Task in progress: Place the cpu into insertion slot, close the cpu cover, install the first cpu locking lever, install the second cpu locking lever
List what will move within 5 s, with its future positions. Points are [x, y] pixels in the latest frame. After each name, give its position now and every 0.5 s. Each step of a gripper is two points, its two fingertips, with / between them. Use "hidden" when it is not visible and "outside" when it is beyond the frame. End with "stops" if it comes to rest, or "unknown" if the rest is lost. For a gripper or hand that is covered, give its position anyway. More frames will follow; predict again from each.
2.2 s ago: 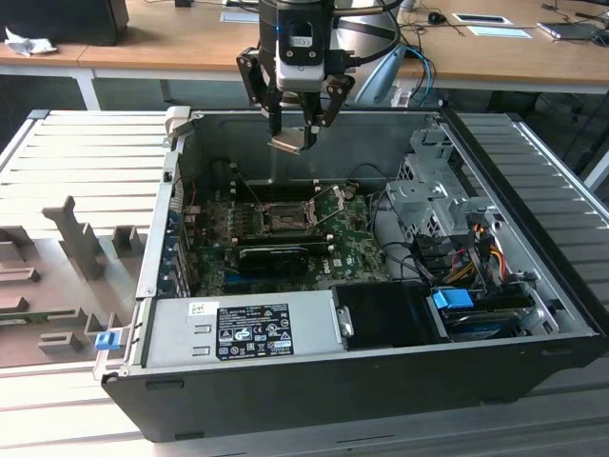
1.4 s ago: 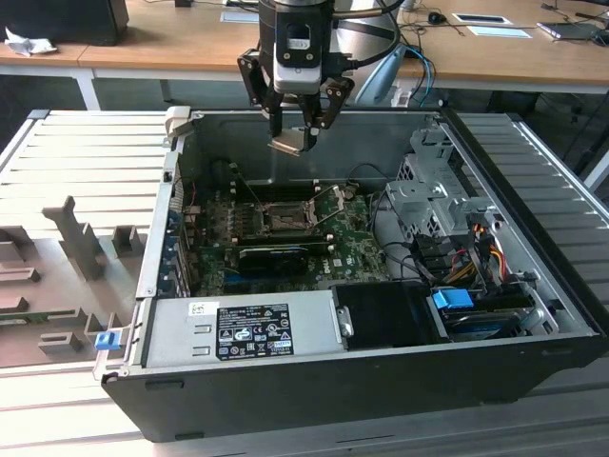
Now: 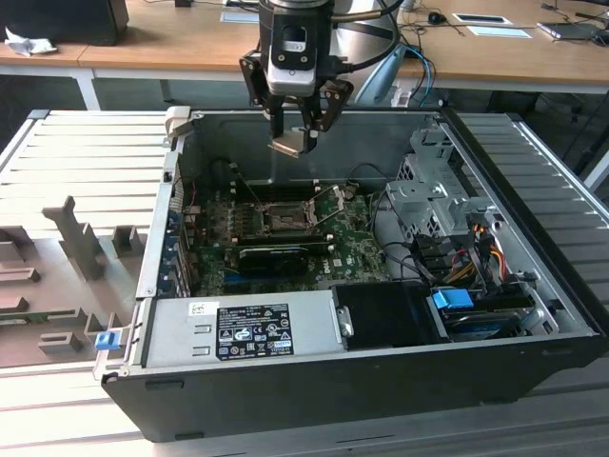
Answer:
square silver CPU chip: [292, 144] [293, 145] [293, 147] [294, 148] [294, 149] [294, 151] [295, 152] [295, 153] stops
gripper: [317, 157]/[288, 145] [317, 158]/[289, 145] [317, 159]/[289, 146] [317, 162]/[290, 148] [316, 165]/[292, 149] [316, 166]/[293, 150] [315, 168]/[295, 151] [315, 171]/[297, 152] [313, 173]/[299, 154] stops

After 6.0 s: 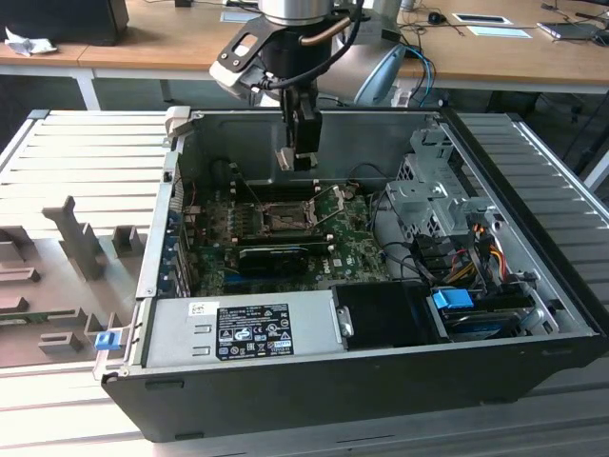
square silver CPU chip: [297, 159] [297, 160] [297, 162] [297, 165] [297, 167] [297, 168] [297, 169] [296, 172] [295, 176] [295, 179] [295, 181]
gripper: [310, 178]/[304, 157] [309, 179]/[305, 158] [308, 181]/[306, 160] [308, 185]/[306, 164] [308, 187]/[305, 166] [308, 188]/[305, 167] [308, 189]/[305, 168] [308, 192]/[305, 172] [307, 196]/[304, 175] [306, 199]/[304, 178] [306, 201]/[303, 181]

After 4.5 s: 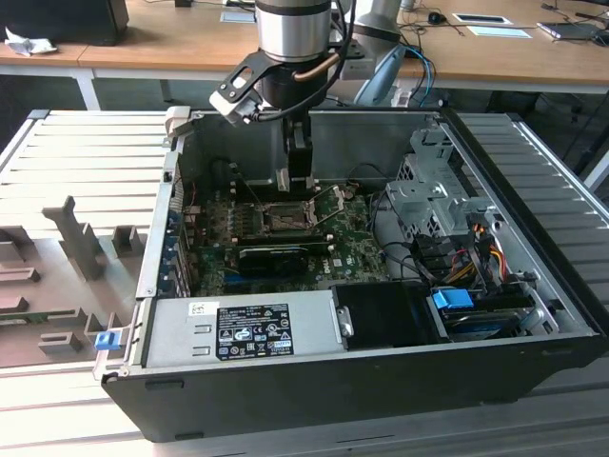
square silver CPU chip: [295, 179] [295, 181] [295, 182] [295, 183] [295, 184] [294, 186] [294, 190] [294, 193] [294, 197] stops
gripper: [306, 199]/[304, 178] [306, 201]/[303, 181] [306, 202]/[303, 181] [306, 203]/[303, 182] [305, 205]/[303, 184] [305, 206]/[303, 185] [304, 208]/[303, 187] [304, 212]/[303, 191] [304, 217]/[302, 196] [303, 222]/[301, 201] [303, 223]/[301, 202]

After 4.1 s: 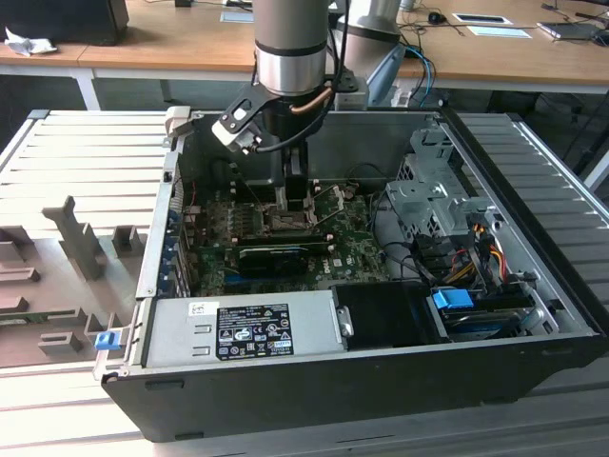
square silver CPU chip: [294, 198] [294, 200] [294, 202] [294, 204] [294, 206] [294, 207] [293, 208] [292, 209] [290, 212] stops
gripper: [304, 218]/[302, 197] [303, 222]/[301, 201] [303, 224]/[301, 203] [303, 224]/[301, 203] [303, 226]/[301, 205] [303, 227]/[301, 207] [302, 225]/[300, 204] [301, 228]/[299, 208] [300, 231]/[298, 210] stops

